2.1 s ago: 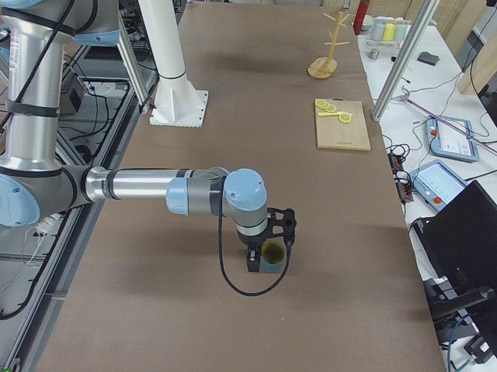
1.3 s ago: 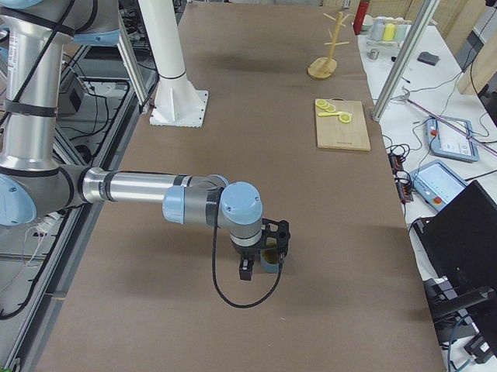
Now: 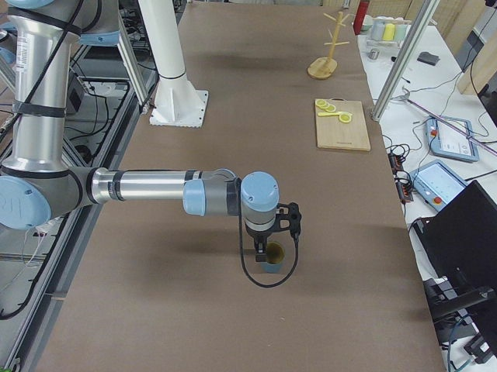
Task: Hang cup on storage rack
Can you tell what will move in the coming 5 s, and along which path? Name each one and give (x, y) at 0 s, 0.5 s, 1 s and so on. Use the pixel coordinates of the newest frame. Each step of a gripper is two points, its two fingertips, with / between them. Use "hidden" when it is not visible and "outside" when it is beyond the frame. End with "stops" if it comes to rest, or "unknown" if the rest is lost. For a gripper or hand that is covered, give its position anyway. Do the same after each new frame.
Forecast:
blue cup with yellow interior: (271, 257) (271, 257) (271, 257) (271, 257) (271, 254) (275, 213) (278, 162) (267, 122) (259, 102) (255, 99) (252, 101)
robot's right gripper: (260, 227)/(262, 255) (274, 238)/(286, 261) (278, 248)/(292, 268) (277, 248)/(289, 265) (279, 259)/(283, 264) (292, 233)/(293, 234) (284, 165)/(285, 166) (269, 119)/(269, 120) (258, 102)/(258, 103) (253, 100)/(254, 100) (251, 103)/(251, 104)

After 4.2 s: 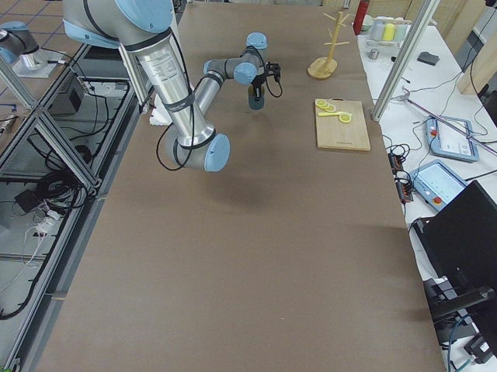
robot's left gripper: outside outside outside (277, 1)/(270, 3) (283, 10)/(272, 10) (281, 30)/(266, 29) (266, 56)/(250, 55) (254, 73)/(238, 73) (254, 85)/(239, 86) stops
robot's right gripper: (256, 100)/(257, 101) (252, 101)/(252, 102) (251, 101)/(253, 104) (255, 90)/(261, 100) (269, 103)/(277, 117) (276, 122)/(285, 136) (282, 132)/(293, 146) (286, 137)/(297, 151) (287, 140)/(297, 154) (288, 142)/(298, 157) (287, 144)/(297, 159)

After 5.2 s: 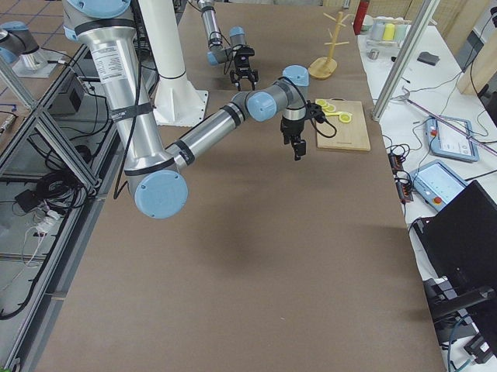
blue cup with yellow interior: hidden hidden (249, 103) (251, 100) (261, 92) (281, 77) (294, 62) (307, 49) (320, 38) (335, 31) (346, 25)
robot's left gripper: (253, 90)/(239, 90) (252, 92)/(240, 92) (250, 93)/(240, 93) (246, 93)/(242, 93) (256, 84)/(252, 84) (276, 69)/(273, 69) (286, 56)/(285, 54) (298, 42)/(299, 39) (314, 29)/(315, 26) (329, 20)/(332, 16) (338, 18)/(341, 14)

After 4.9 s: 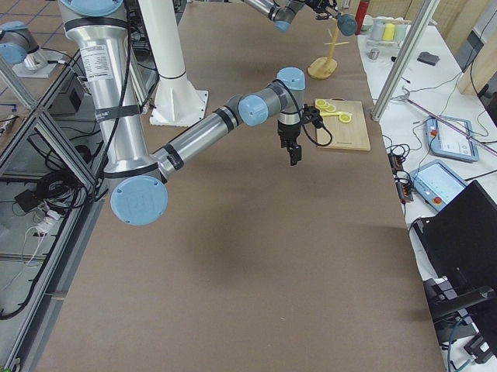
robot's left gripper: (337, 18)/(340, 14) (339, 18)/(341, 14) (336, 19)/(338, 15) (331, 21)/(334, 17) (330, 21)/(332, 18) (329, 22)/(332, 17) (322, 25)/(333, 9) (312, 19)/(321, 2) (313, 12)/(314, 2) outside outside/(305, 0)
robot's right gripper: (284, 148)/(293, 164) (283, 148)/(292, 164) (282, 148)/(291, 165) (282, 147)/(291, 164) (281, 146)/(290, 162) (281, 146)/(290, 162) (281, 146)/(290, 163) (282, 151)/(290, 168) (285, 160)/(295, 178) (292, 186)/(304, 207) (293, 215)/(304, 239)

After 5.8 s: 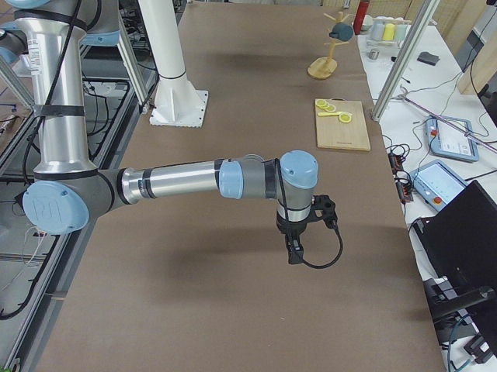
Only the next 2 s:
robot's right gripper: (285, 234)/(292, 261) (280, 242)/(286, 270) (276, 245)/(281, 273) (274, 248)/(279, 276) (269, 247)/(273, 276)

